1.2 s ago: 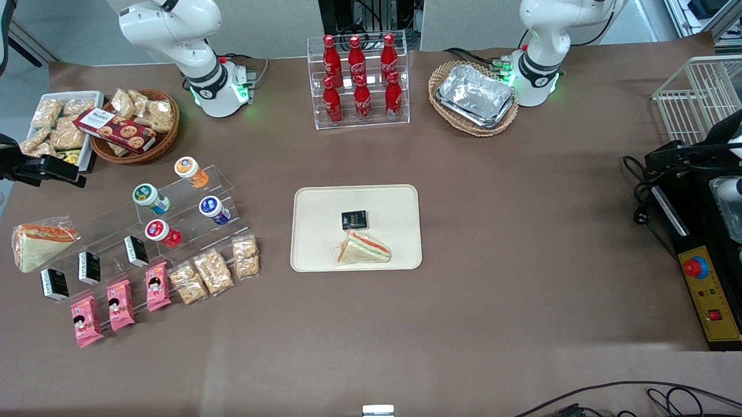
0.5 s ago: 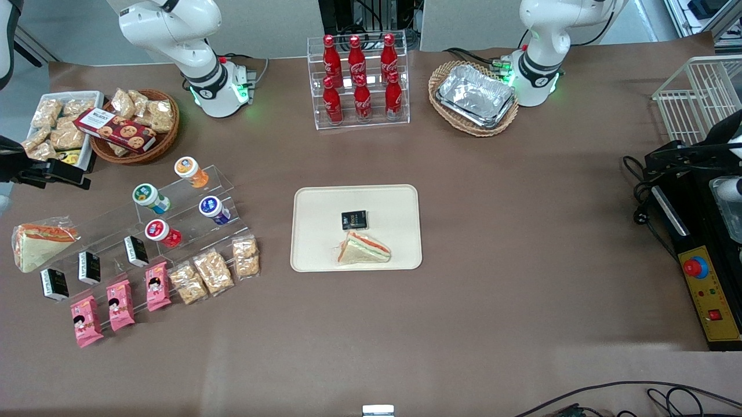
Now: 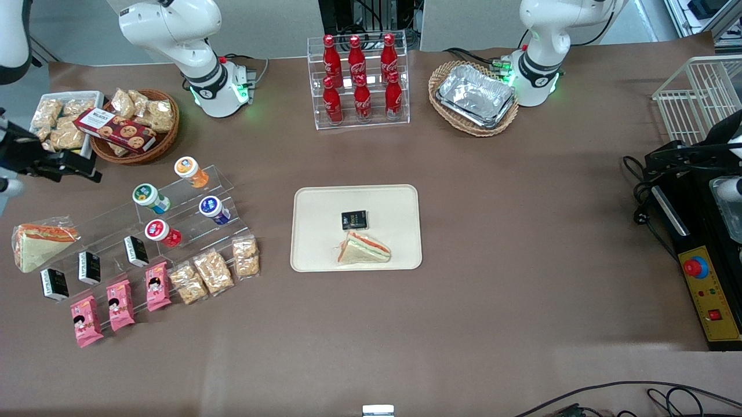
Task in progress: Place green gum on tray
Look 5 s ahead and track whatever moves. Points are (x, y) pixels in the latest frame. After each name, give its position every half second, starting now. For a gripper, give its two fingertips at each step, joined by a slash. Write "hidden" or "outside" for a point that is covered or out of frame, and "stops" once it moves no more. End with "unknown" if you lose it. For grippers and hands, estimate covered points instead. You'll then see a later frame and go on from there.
green gum bottle: (151, 198) (151, 198) (151, 198) (151, 198) (148, 200) (124, 192) (155, 190) (210, 191) (266, 197) (297, 207) (308, 208)
gripper: (65, 178)/(101, 178) (99, 175)/(132, 174) (125, 184)/(156, 185) (133, 193)/(164, 194) (141, 196)/(160, 197) (115, 189)/(135, 189) (81, 171)/(105, 172) (161, 173)/(184, 176) (267, 189)/(288, 194) (292, 201)/(310, 205) (303, 203)/(321, 207)

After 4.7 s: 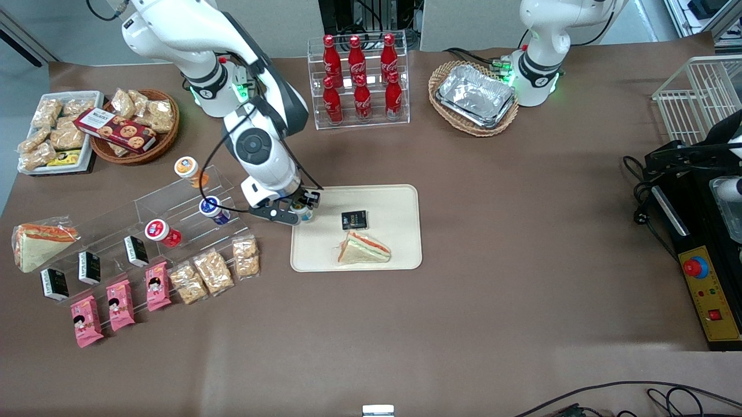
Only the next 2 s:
gripper: (294, 203)/(312, 207) (305, 203)/(323, 206) (298, 203)/(326, 209) (258, 211)/(288, 218) (156, 212)/(187, 215)

